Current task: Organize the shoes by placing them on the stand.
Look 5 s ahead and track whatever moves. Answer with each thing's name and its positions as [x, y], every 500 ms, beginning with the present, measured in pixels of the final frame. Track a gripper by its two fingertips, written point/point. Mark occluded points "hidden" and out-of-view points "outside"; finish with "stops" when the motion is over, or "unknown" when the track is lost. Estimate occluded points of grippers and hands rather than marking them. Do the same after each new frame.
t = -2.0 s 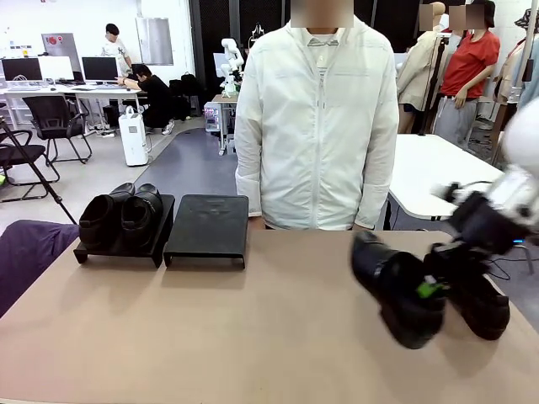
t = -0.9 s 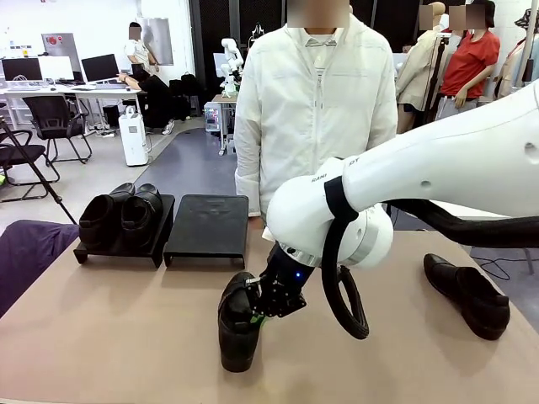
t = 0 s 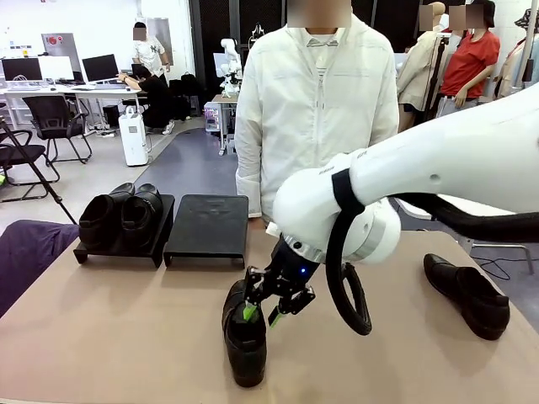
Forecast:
robot's left gripper: [1, 183]/outside [1, 184]/outside [1, 184]/outside [1, 184]/outside [1, 184]/outside [1, 184]/outside [113, 193]/[74, 226] [242, 252]/[200, 278] [265, 264]/[224, 287] [283, 286]/[240, 300] [298, 316]/[254, 320]
robot's right gripper: [268, 326]/[247, 319] [396, 315]/[362, 296] [522, 276]/[497, 240] stops

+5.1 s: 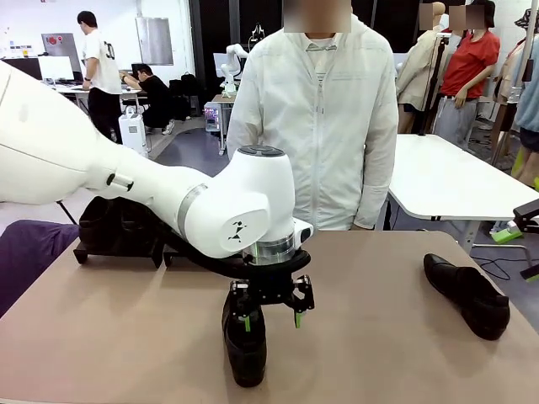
black leather shoe: [245, 333] [245, 333] [245, 333] [248, 332] [233, 296] [187, 259] [164, 239] [172, 235] [195, 209] [182, 197] [187, 211]
robot's left gripper: [298, 321]/[253, 324] [291, 326]/[249, 330] [287, 329]/[257, 331] [270, 323]/[261, 323] [260, 295]/[257, 294] [204, 227]/[202, 227] [177, 222]/[175, 223] [184, 220]/[182, 221] [206, 205]/[204, 205] [195, 194]/[194, 194] [198, 202]/[196, 202]

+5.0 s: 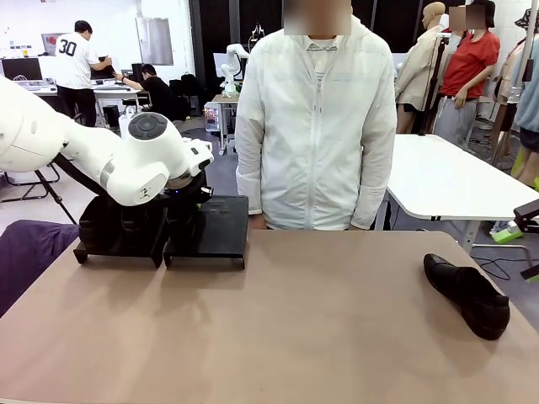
robot's left gripper: [198, 202]/[196, 202] [200, 207]/[197, 207] [211, 200]/[192, 197] [235, 209]/[201, 207] [187, 193]/[162, 211] [72, 220]/[56, 257] [58, 223]/[43, 261] stops
robot's right gripper: [523, 277]/[496, 241] [523, 277]/[496, 241] [523, 277]/[496, 241] [522, 277]/[496, 242] [523, 278]/[496, 242] [523, 278]/[496, 242] [523, 278]/[496, 242] [523, 278]/[496, 242] [523, 278]/[496, 242] [458, 269]/[420, 256] [469, 268]/[428, 265]

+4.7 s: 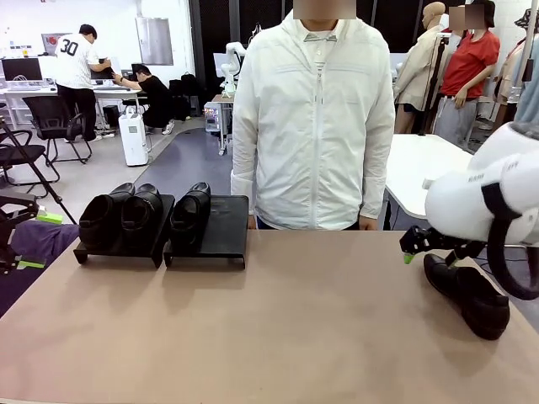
black leather shoe: [469, 295] [469, 295] [469, 295] [469, 295] [469, 295] [467, 295] [470, 293] [489, 283] [498, 280] [416, 287] [293, 317]
robot's right gripper: [448, 264]/[409, 258] [473, 271]/[432, 270] [484, 274]/[444, 279] [478, 295]/[439, 297] [466, 295]/[438, 296] [454, 294]/[445, 294] [456, 287]/[454, 287] [483, 274]/[481, 274] [486, 276]/[484, 276] [392, 286]/[390, 286] [280, 311]/[277, 311]

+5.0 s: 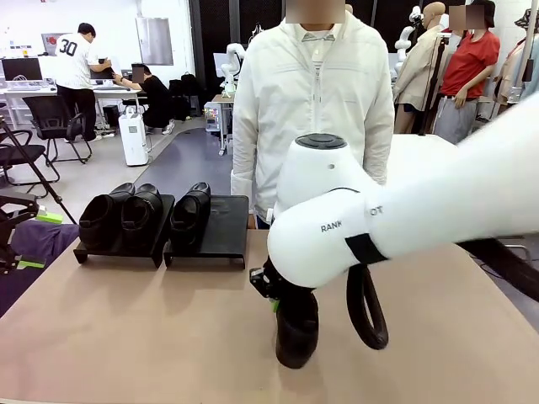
robot's left gripper: [59, 222]/[44, 260] [59, 222]/[44, 260] [59, 222]/[44, 260] [59, 222]/[43, 261] [59, 222]/[43, 261] [59, 222]/[43, 261] [59, 222]/[43, 261] [59, 222]/[43, 261] [59, 222]/[43, 261] [59, 222]/[43, 261] [112, 229]/[91, 265]
robot's right gripper: [280, 311]/[277, 311] [278, 311]/[276, 311] [280, 305]/[266, 304] [359, 273]/[325, 269] [526, 282]/[492, 257] [519, 276]/[496, 238] [529, 282]/[504, 244] stops

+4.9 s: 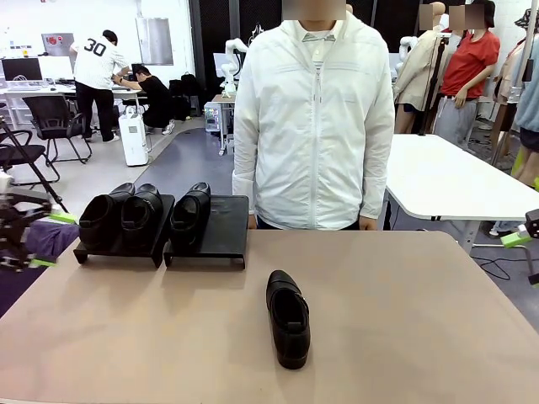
black leather shoe: [289, 319] [289, 319] [289, 319] [289, 319] [289, 319] [289, 319] [289, 319] [287, 321] [283, 306] [275, 268] [272, 274]
robot's left gripper: [79, 223]/[61, 260] [265, 308]/[225, 334] [290, 313]/[249, 337] [281, 312]/[238, 315] [298, 311]/[257, 312] [290, 314]/[250, 317] [283, 322]/[257, 323] [274, 326]/[270, 326] [270, 322]/[268, 322] [262, 276]/[260, 276] [255, 281]/[253, 281]

